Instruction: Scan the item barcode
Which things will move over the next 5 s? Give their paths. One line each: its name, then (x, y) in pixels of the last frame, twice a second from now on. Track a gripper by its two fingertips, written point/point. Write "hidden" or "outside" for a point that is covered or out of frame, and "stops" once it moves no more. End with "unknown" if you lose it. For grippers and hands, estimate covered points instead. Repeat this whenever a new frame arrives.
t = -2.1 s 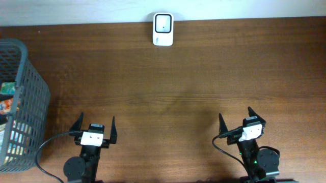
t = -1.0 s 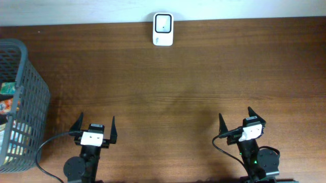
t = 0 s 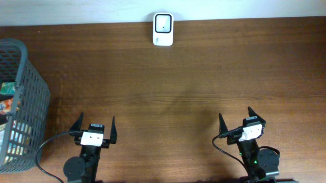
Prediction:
white snack pouch: (9, 140) (9, 140) (9, 140) hidden (9, 140) (9, 140) (9, 140) (3, 124) (59, 78) (132, 75) (158, 92)
robot's left gripper: (84, 114)/(113, 117) (84, 114)/(113, 117) (83, 106)/(114, 112) (77, 49)/(108, 61) outside/(16, 63) outside/(5, 102) (11, 145)/(18, 127) outside outside (155, 70)/(155, 70) (152, 61)/(177, 65)

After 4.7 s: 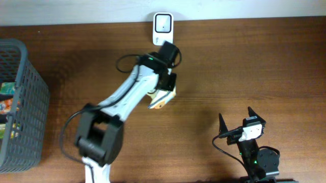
long green packet: (6, 131) hidden (6, 131) (6, 131) (6, 131) hidden hidden (124, 79) (134, 98) stops
robot's left gripper: (165, 85)/(166, 85) (87, 31)/(118, 26) outside/(5, 78) outside/(7, 104) (10, 139)/(16, 123) (12, 133)/(13, 131) outside (107, 77)/(110, 76) (132, 103)/(143, 102) (96, 47)/(116, 41) outside

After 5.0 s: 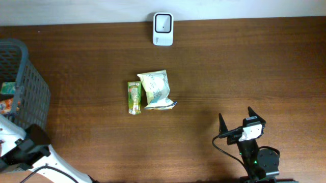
white snack pouch: (157, 90) (157, 90) (157, 90) (157, 90) (157, 90) (157, 90) (161, 89) (165, 87) (170, 85) stops
long green packet: (134, 98) (134, 98) (134, 98) (134, 98) (134, 98) (134, 98) (140, 97) (146, 96) (153, 95) stops
small orange pack: (9, 106) (9, 106) (9, 106) (10, 104) (10, 104) (41, 52) (75, 56) (107, 77) (139, 99) stops
robot's left gripper: outside outside outside/(9, 97) (5, 113)/(20, 101) (17, 106)/(17, 106) (6, 48)/(6, 48) (118, 98)/(118, 98) (125, 99)/(146, 105) outside/(18, 44) outside/(12, 73) (5, 90)/(19, 76)

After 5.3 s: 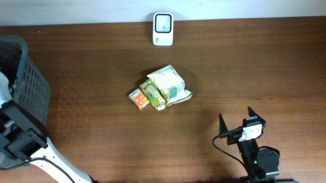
small teal pack: (10, 87) hidden hidden hidden hidden hidden (126, 103) stops
robot's left gripper: (8, 85)/(13, 80) (19, 92)/(25, 86) (11, 96)/(18, 87) (18, 95)/(18, 95) outside (92, 68)/(92, 68) (120, 108)/(129, 107) (75, 85)/(107, 82) (67, 115)/(100, 111) (109, 119)/(134, 127) (104, 114)/(129, 120)

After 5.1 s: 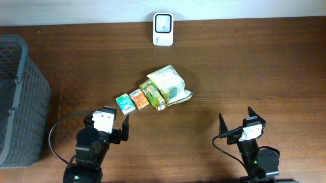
white snack pouch: (170, 85) (170, 85) (170, 85) (170, 85) (170, 85) (170, 85) (168, 84) (172, 85) (183, 88) (192, 88) (196, 84)
robot's left gripper: (102, 111)/(127, 116) (102, 131)/(126, 135) (96, 118)/(122, 123) (89, 114)/(118, 117) stops
robot's right gripper: (221, 114)/(247, 107) (221, 114)/(247, 107) (221, 114)/(247, 107) (221, 114)/(247, 107) (221, 113)/(247, 107) (204, 109)/(224, 98) (176, 93)/(191, 105) (175, 91)/(181, 95) (190, 95)/(190, 95) (200, 94)/(200, 94) (210, 83)/(227, 86)

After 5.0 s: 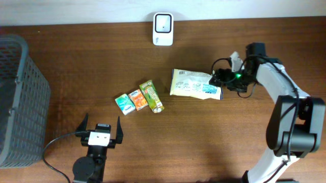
white snack pouch: (196, 84) (182, 84) (196, 72) (199, 77) (186, 34) (180, 28) (173, 21) (187, 13) (208, 5) (241, 37) (274, 70)
robot's right gripper: (210, 83)/(227, 86) (189, 83)/(191, 84) (204, 70)/(204, 70) (209, 75)/(209, 74) (184, 33)/(184, 33) (175, 21)/(174, 21) (172, 25)/(172, 25) (169, 19)/(169, 19) (213, 15)/(214, 15) (270, 80)/(270, 80) (295, 85)/(302, 93)

